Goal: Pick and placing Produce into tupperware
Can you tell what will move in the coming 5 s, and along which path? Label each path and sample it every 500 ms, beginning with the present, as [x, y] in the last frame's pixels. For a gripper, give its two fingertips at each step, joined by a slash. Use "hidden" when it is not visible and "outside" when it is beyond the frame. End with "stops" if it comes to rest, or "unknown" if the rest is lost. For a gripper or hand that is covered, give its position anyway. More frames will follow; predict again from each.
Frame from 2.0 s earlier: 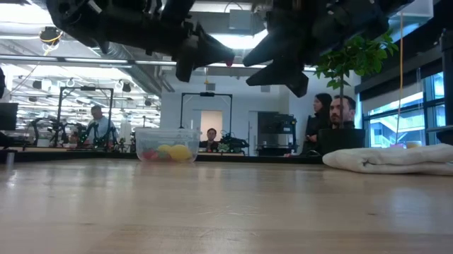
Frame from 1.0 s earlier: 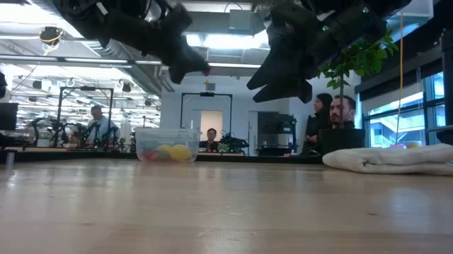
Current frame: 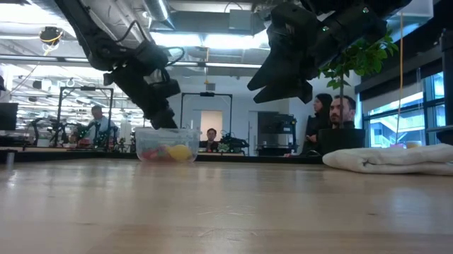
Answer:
robot's left gripper: [178, 132]/[179, 132] [201, 95]/[201, 95] [201, 86]/[195, 82] [193, 88]/[186, 82] [191, 87]/[185, 81] stops
robot's right gripper: [250, 88]/[256, 100] [268, 93]/[269, 108] [419, 129]/[414, 139] outside outside outside outside outside outside outside outside

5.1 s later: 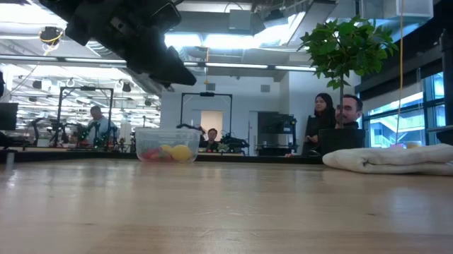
robot's left gripper: [193, 82]/[191, 80] [207, 59]/[199, 64] [218, 27]/[213, 38] [224, 15]/[221, 25] [233, 15]/[231, 26] [250, 19]/[250, 30] [250, 22]/[249, 30] [249, 21]/[249, 27] [246, 27]/[247, 31] [213, 62]/[215, 65] [176, 108]/[179, 109]
robot's right gripper: outside [288, 73]/[292, 82] [236, 25]/[238, 35] [233, 22]/[235, 33] [233, 20]/[235, 31] [233, 17]/[234, 29] [233, 18]/[234, 29] [233, 17]/[234, 28] [237, 14]/[237, 36] [258, 67]/[261, 86] [257, 69]/[260, 88]

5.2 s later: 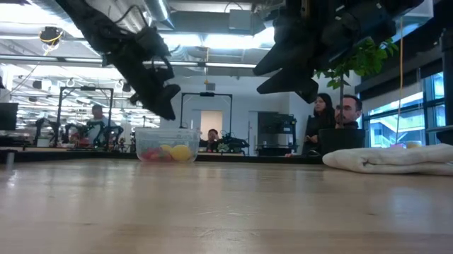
robot's left gripper: [171, 118]/[175, 118] [167, 135]/[172, 135] [172, 121]/[179, 120] [164, 59]/[167, 55] [141, 57]/[140, 52] [134, 74]/[133, 71] stops
robot's right gripper: [256, 72]/[259, 90] [256, 73]/[259, 90] [255, 72]/[258, 89] [260, 32]/[261, 44] [317, 38]/[314, 48] [341, 55]/[337, 63] [346, 63]/[343, 70] [355, 66]/[351, 75] stops

